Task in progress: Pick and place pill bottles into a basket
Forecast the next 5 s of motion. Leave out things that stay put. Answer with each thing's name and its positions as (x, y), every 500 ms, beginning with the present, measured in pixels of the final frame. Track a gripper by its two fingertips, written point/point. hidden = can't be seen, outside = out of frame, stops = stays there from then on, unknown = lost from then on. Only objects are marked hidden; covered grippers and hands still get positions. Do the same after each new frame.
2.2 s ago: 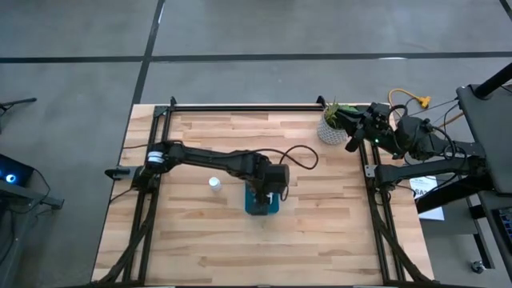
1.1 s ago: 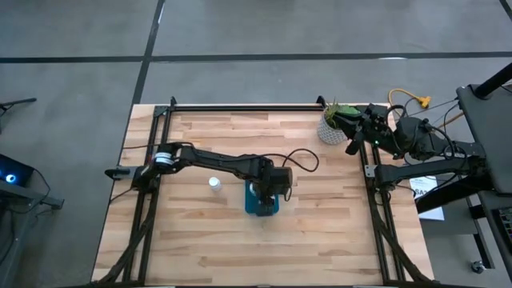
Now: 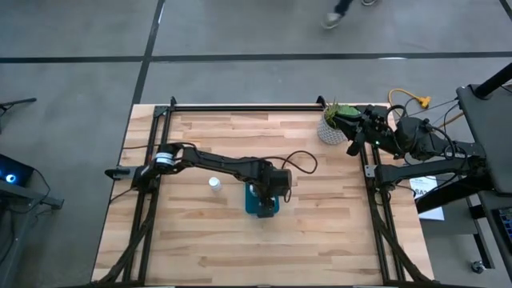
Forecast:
robot's left gripper: (271, 197)/(271, 205) (274, 197)/(273, 205) (273, 198)/(273, 208) (274, 197)/(274, 208) (271, 188)/(271, 199) (256, 176)/(256, 187) (240, 175)/(239, 186) (221, 177)/(221, 188) (218, 179)/(217, 190) (216, 177)/(216, 187) (218, 175)/(219, 185)

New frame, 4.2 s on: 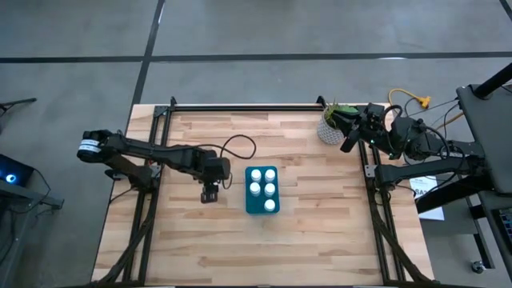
white pill bottle: hidden hidden (219, 188) (219, 188) (219, 188) (219, 188) (220, 189) (223, 188) (231, 188) (239, 189) (248, 191)
robot's left gripper: (219, 177)/(219, 188) (217, 176)/(217, 187) (219, 175)/(219, 185) (219, 177)/(220, 187) (221, 179)/(221, 189) (221, 182)/(221, 192) (225, 186)/(225, 195) (224, 186)/(224, 194) (234, 182)/(234, 190) (238, 177)/(238, 185) (248, 186)/(248, 195)

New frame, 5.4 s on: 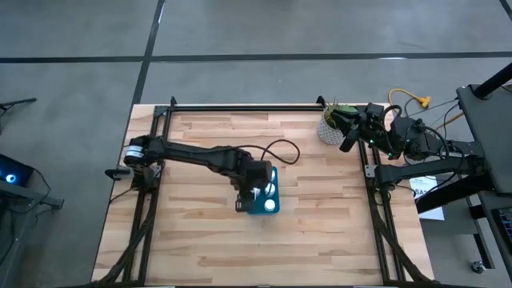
white pill bottle: (254, 191) (258, 201) stops
robot's left gripper: (252, 189)/(252, 198) (260, 197)/(260, 206) (261, 198)/(260, 207) (261, 199)/(260, 208) (256, 197)/(255, 206) (260, 197)/(259, 208) (257, 196)/(256, 207) (256, 183)/(255, 195) (245, 151)/(249, 163) (230, 125)/(235, 139) (193, 107)/(196, 121)
robot's right gripper: (331, 113)/(332, 111) (330, 115)/(331, 113) (329, 116)/(331, 114) (329, 116)/(331, 114) (329, 116)/(331, 114) (329, 116)/(331, 114) (329, 116)/(331, 114) (330, 115)/(331, 113) (327, 110)/(329, 108) (329, 115)/(329, 113) (368, 111)/(366, 108)

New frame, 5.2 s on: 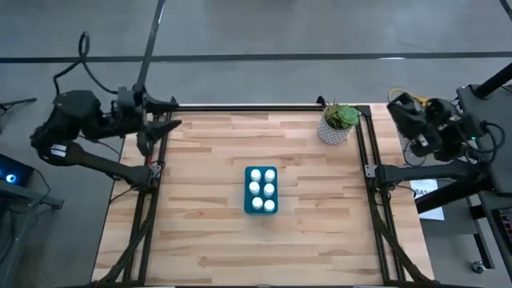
robot's left gripper: (182, 104)/(185, 118) (159, 97)/(162, 110) (145, 96)/(147, 107) (123, 102)/(120, 114) (140, 126)/(137, 141) (165, 150)/(162, 165) (192, 163)/(190, 177) (203, 173)/(200, 185) stops
robot's right gripper: (389, 108)/(387, 105) (417, 105)/(416, 102) (454, 106)/(452, 103) (450, 102)/(448, 99) (434, 108)/(432, 105) (384, 129)/(383, 126) (351, 140)/(351, 137) (323, 158)/(324, 155) stops

